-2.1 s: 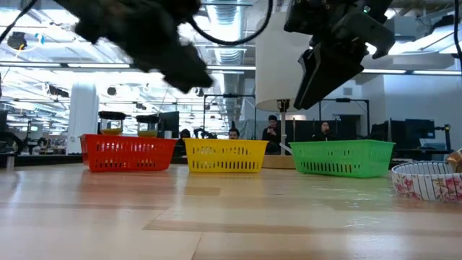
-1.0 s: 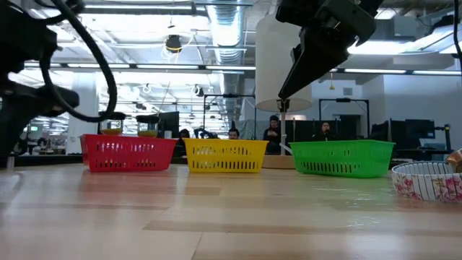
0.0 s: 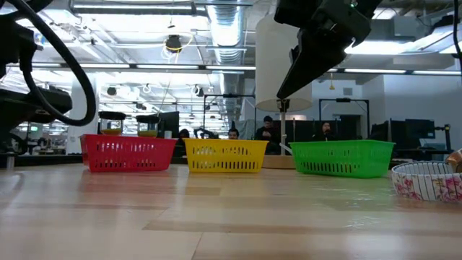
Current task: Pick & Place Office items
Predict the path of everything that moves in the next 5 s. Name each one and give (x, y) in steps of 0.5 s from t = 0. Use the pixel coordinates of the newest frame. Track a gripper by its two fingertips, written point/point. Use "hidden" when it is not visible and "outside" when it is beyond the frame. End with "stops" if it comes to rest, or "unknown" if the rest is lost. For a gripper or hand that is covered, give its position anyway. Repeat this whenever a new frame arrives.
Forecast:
black rectangular office item: hidden (180, 97) (185, 81) (190, 60) (187, 60) (185, 59) (182, 58) (180, 58) (238, 98) (328, 104) (345, 135)
robot's left gripper: outside (135, 122)/(118, 116) (191, 85)/(183, 68) (191, 84)/(183, 67) (190, 84)/(182, 66) (189, 83)/(180, 64) (187, 82)/(178, 58) (202, 65)/(192, 29) (215, 73)/(209, 46) (219, 70)/(214, 46) (218, 69)/(214, 47)
robot's right gripper: (281, 95)/(278, 98) (265, 94)/(254, 88) (223, 60)/(215, 45) (220, 52)/(214, 35) (207, 43)/(201, 25) (196, 53)/(188, 41) (196, 52)/(190, 44) (199, 51)/(193, 44) (239, 88)/(233, 81) (351, 89)/(347, 86) (346, 122)/(345, 119)

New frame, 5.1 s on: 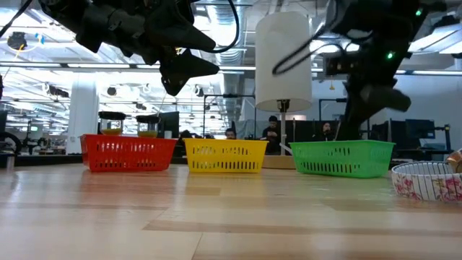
black rectangular office item: (344, 142) (343, 162) (342, 165) stops
round floral wire basket: (435, 180) (435, 180) (435, 180) (435, 180) (440, 181) (381, 152) (295, 120) (228, 110) (222, 150) (222, 160) (222, 160)
robot's left gripper: (218, 69)/(214, 47) (219, 67)/(215, 46) (220, 66)/(216, 44) (218, 58)/(212, 34) (220, 52)/(214, 28) (221, 50)/(215, 26) (221, 49)/(215, 24) (181, 13)/outside (168, 47)/(167, 29) stops
robot's right gripper: (346, 128)/(344, 124) (345, 133)/(340, 126) (364, 64)/(354, 82) (427, 153)/(405, 157) (447, 196)/(425, 194) (388, 178)/(386, 178) (279, 111)/(279, 111) (216, 107)/(216, 107) (214, 122)/(216, 121) (243, 117)/(245, 116) (309, 99)/(307, 100)

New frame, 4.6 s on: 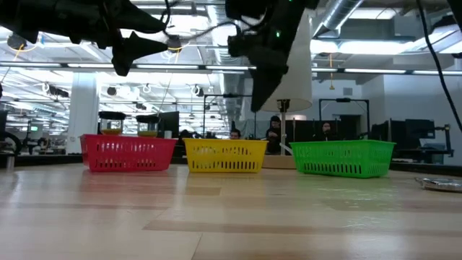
metal tool with brown handle: (452, 185) (452, 185) (452, 185) (452, 185) (452, 184) (437, 167) (363, 118) (242, 101) (231, 136) (228, 157) (228, 157)
robot's left gripper: (168, 46)/(166, 29) (167, 45)/(165, 27) (167, 43)/(165, 25) (169, 37)/(167, 18) (170, 35)/(167, 16) (170, 34)/(167, 16) (170, 34)/(167, 16) (170, 34)/(167, 16) (170, 35)/(167, 16) (170, 35)/(167, 15) (167, 28)/(164, 9)
robot's right gripper: (253, 112)/(255, 112) (330, 98)/(328, 100) outside outside outside outside (322, 96)/(322, 96) (226, 90)/(227, 90) (215, 125)/(215, 124) (225, 120)/(227, 118) (261, 69)/(262, 70)

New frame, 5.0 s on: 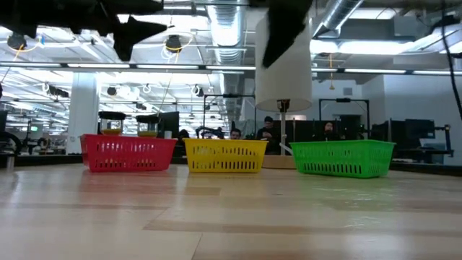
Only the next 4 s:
robot's left gripper: (167, 28)/(164, 9) (153, 4)/outside (136, 1)/outside outside (112, 14)/(111, 13) stops
robot's right gripper: (261, 69)/(262, 70) (336, 57)/(333, 59) (363, 20)/(361, 22) (382, 19)/(380, 20) (379, 40)/(378, 41) (377, 52)/(376, 53) stops

